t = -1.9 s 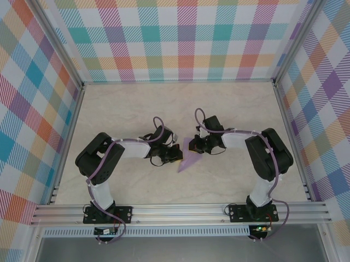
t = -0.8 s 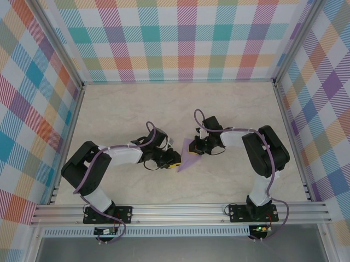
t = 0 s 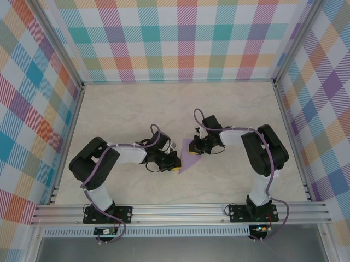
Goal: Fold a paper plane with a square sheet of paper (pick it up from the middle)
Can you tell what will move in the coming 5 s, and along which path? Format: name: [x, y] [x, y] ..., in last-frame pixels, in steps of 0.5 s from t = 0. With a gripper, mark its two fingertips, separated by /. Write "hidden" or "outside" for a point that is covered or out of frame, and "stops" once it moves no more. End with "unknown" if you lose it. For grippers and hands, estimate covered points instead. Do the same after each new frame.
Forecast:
robot's left gripper: [181, 168]/[181, 168] [180, 160]/[184, 159] [183, 164]/[184, 163] [182, 167]/[183, 167] [180, 172]/[181, 172] [184, 162]/[185, 161] [186, 162]/[186, 162] [179, 170]/[179, 170] [178, 166]/[178, 166] [186, 161]/[186, 161] [181, 168]/[181, 168]

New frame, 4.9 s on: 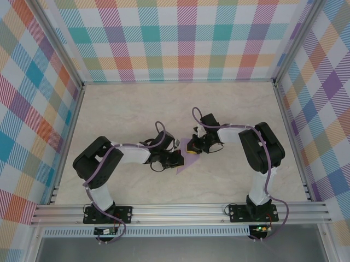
robot's left gripper: [184, 165]/[184, 165] [173, 178]/[173, 178] [183, 163]/[183, 163] [181, 167]/[181, 167] [181, 167]/[181, 167] [181, 168]/[181, 168] [179, 162]/[185, 161] [183, 155]/[185, 155] [181, 157]/[181, 157] stops
robot's right gripper: [187, 152]/[187, 152] [187, 152]/[187, 152] [187, 152]/[187, 152] [187, 154]/[187, 154] [184, 158]/[184, 158] [193, 141]/[194, 141] [193, 143]/[199, 148] [188, 148]/[194, 152] [188, 146]/[192, 149] [188, 147]/[193, 150] [185, 148]/[188, 150]

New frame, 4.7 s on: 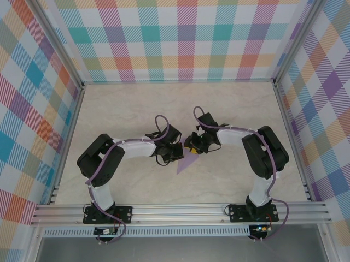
purple folded paper: [188, 152] [182, 145] [176, 137] [171, 133] [165, 131] [160, 128] [153, 138] [162, 147] [162, 147] [164, 148] [171, 151]
robot's left gripper: [181, 157]/[181, 157] [180, 157]/[180, 156] [163, 152]/[176, 144] [168, 148]/[175, 136] [169, 140]/[171, 135] [163, 135]/[163, 135] [147, 141]/[148, 141] [164, 149]/[177, 149] [137, 143]/[154, 135] [131, 149]/[147, 139] [137, 153]/[151, 142]
robot's right gripper: [185, 147]/[189, 150] [186, 149]/[187, 149] [180, 137]/[180, 137] [174, 127]/[174, 127] [174, 128]/[174, 128] [179, 130]/[188, 137] [193, 137]/[210, 144] [200, 141]/[216, 149] [170, 149]/[179, 151] [157, 157]/[166, 157] [171, 160]/[179, 158]

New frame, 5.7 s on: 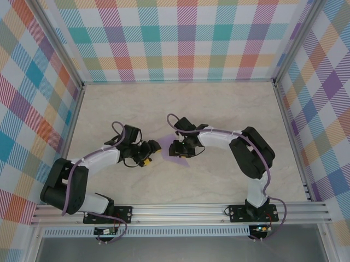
robot's left gripper: [152, 160]/[160, 151] [159, 160]/[164, 155] [162, 157]/[166, 153] [166, 155]/[169, 152] [170, 153]/[170, 153] [170, 150]/[170, 150] [170, 149]/[170, 149] [170, 149]/[170, 149] [159, 144]/[163, 139] [157, 151]/[161, 146] [163, 151]/[165, 148]
robot's right gripper: [172, 155]/[180, 156] [174, 153]/[180, 156] [175, 152]/[180, 155] [175, 151]/[180, 155] [176, 150]/[183, 154] [174, 156]/[185, 151] [171, 157]/[177, 151] [173, 154]/[176, 152] [174, 157]/[174, 157] [172, 156]/[172, 156] [169, 158]/[169, 158]

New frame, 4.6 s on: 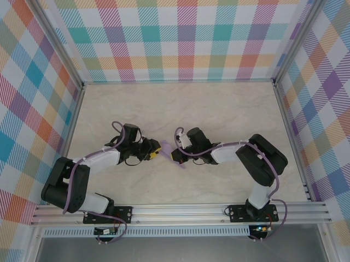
robot's left gripper: [158, 152]/[161, 148] [163, 151]/[165, 148] [165, 154]/[166, 152] stops
robot's right gripper: [171, 156]/[171, 156] [169, 158]/[169, 158] [168, 157]/[168, 157] [168, 157]/[168, 157] [168, 158]/[170, 158] [171, 161]/[172, 161] [172, 162]/[172, 162] [171, 162]/[174, 162] [174, 163]/[175, 163] [175, 166]/[176, 166] [176, 167]/[178, 167]

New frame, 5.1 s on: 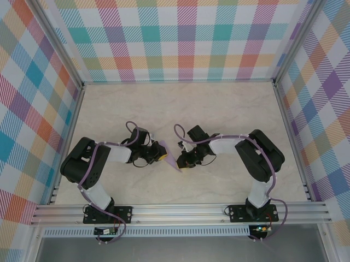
robot's right gripper: [177, 168]/[178, 168] [178, 166]/[180, 166] [168, 160]/[169, 160] [170, 165]/[171, 165] [179, 173]/[179, 173] [175, 165]/[175, 165] [173, 165]/[173, 165] [182, 174]/[182, 174] [171, 163]/[171, 163] stops

